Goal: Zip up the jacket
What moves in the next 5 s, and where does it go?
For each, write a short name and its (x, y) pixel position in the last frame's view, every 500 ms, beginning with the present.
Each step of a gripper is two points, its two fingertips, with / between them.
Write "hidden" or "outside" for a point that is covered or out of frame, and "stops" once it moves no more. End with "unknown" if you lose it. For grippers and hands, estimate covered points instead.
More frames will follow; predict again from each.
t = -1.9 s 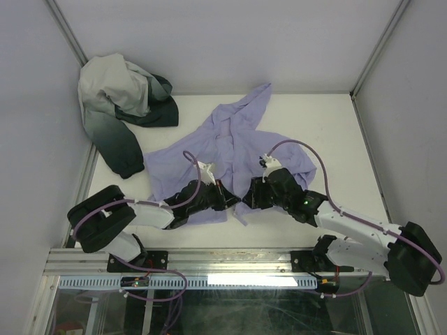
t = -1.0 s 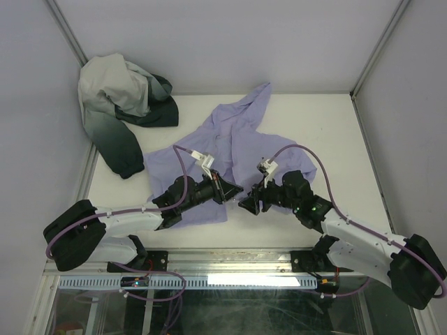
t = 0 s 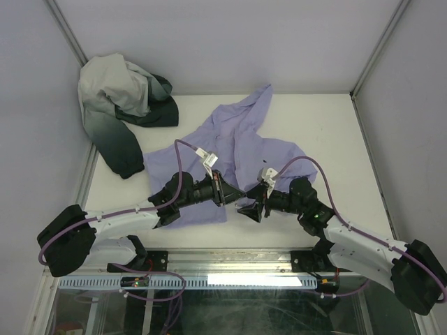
robot's left gripper: (246, 193)/(246, 193) (247, 194)/(247, 194) (245, 193)/(245, 193) (245, 194)/(245, 194) (245, 194)/(245, 194) (239, 188)/(243, 190) (227, 195)/(232, 196) (231, 195)/(235, 197) (236, 199)/(236, 199) (229, 202)/(233, 204) (218, 203)/(227, 202)
robot's right gripper: (237, 210)/(242, 196) (237, 205)/(238, 200) (236, 208)/(238, 202) (236, 209)/(237, 204) (237, 206)/(237, 206) (236, 201)/(236, 201) (235, 195)/(235, 195) (234, 193)/(234, 193) (235, 192)/(235, 192) (236, 190)/(236, 190) (242, 188)/(242, 188)

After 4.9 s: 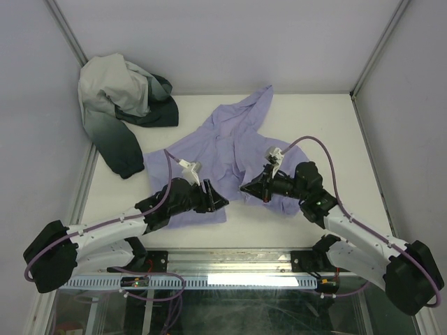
robot's left gripper: (219, 202)/(228, 201) (212, 210)/(225, 208) (208, 216)/(220, 216) (210, 213)/(223, 213) (211, 216)/(223, 216) (218, 215)/(219, 215) (210, 206)/(211, 206) (215, 187)/(215, 187) (221, 180)/(221, 180) (227, 185)/(228, 185) (230, 188)/(230, 188)
robot's right gripper: (241, 187)/(241, 187) (248, 194)/(248, 194) (249, 195)/(249, 195) (249, 197)/(249, 197) (249, 196)/(249, 196) (250, 197)/(250, 197) (250, 198)/(250, 198) (246, 200)/(246, 200) (241, 199)/(241, 199) (239, 197)/(239, 197) (238, 196)/(238, 196)

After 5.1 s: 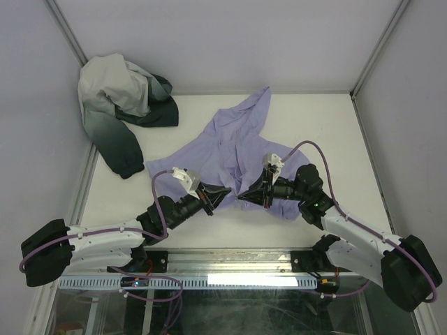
robot's left gripper: (230, 188)/(230, 188) (231, 190)/(232, 190) (232, 192)/(232, 192) (221, 190)/(226, 191) (221, 190)/(224, 190) (225, 191)/(228, 191) (228, 190)/(228, 190) (232, 192)/(232, 192) (233, 196)/(233, 196) (221, 199)/(226, 198) (224, 193)/(227, 190)
robot's right gripper: (238, 196)/(238, 196) (238, 194)/(238, 194) (236, 194)/(236, 194) (235, 191)/(235, 191) (234, 192)/(234, 192) (234, 192)/(234, 192) (234, 192)/(234, 192) (235, 187)/(235, 187) (237, 188)/(237, 188) (235, 186)/(235, 186) (233, 190)/(233, 190)

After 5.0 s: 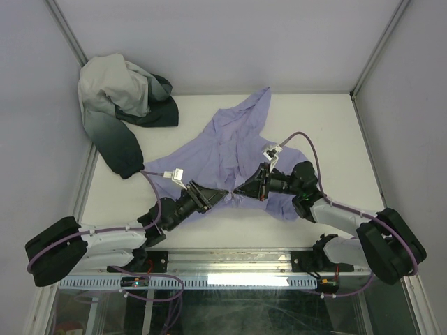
robot's left gripper: (224, 192)/(227, 190) (227, 193)/(229, 191) (231, 194)/(231, 194) (231, 191)/(231, 191) (231, 195)/(232, 195) (232, 196)/(232, 196) (232, 198)/(232, 198) (232, 198)/(233, 198) (230, 201)/(230, 201) (230, 201)/(230, 201) (227, 203)/(228, 203)
robot's right gripper: (233, 190)/(233, 190) (233, 189)/(233, 189) (233, 188)/(233, 188) (233, 180)/(234, 179) (239, 190)/(244, 185) (233, 215)/(237, 210) (233, 206)/(240, 201) (231, 206)/(233, 203) (230, 205)/(230, 205) (229, 188)/(229, 188) (224, 187)/(224, 187)

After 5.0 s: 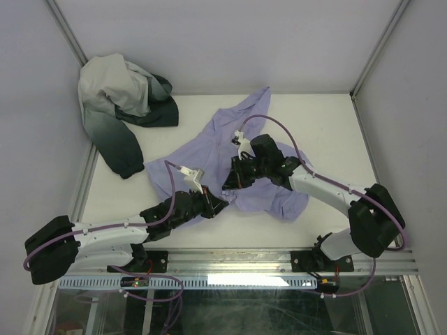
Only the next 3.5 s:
lavender hooded jacket: (230, 164) (232, 166) (241, 169) (252, 167) (259, 172) (257, 179) stops
robot's left gripper: (228, 203)/(228, 203) (228, 218)/(228, 218) (208, 222)/(209, 222) (184, 189)/(185, 189) (182, 173)/(182, 173) (175, 179)/(190, 178) (127, 166)/(148, 163) (113, 172)/(131, 167)
robot's right gripper: (223, 187)/(223, 187) (223, 163)/(223, 163) (256, 135)/(256, 135) (308, 98)/(308, 98) (329, 98)/(329, 98) (328, 128)/(339, 133) (325, 154)/(355, 155) (324, 159)/(352, 162)

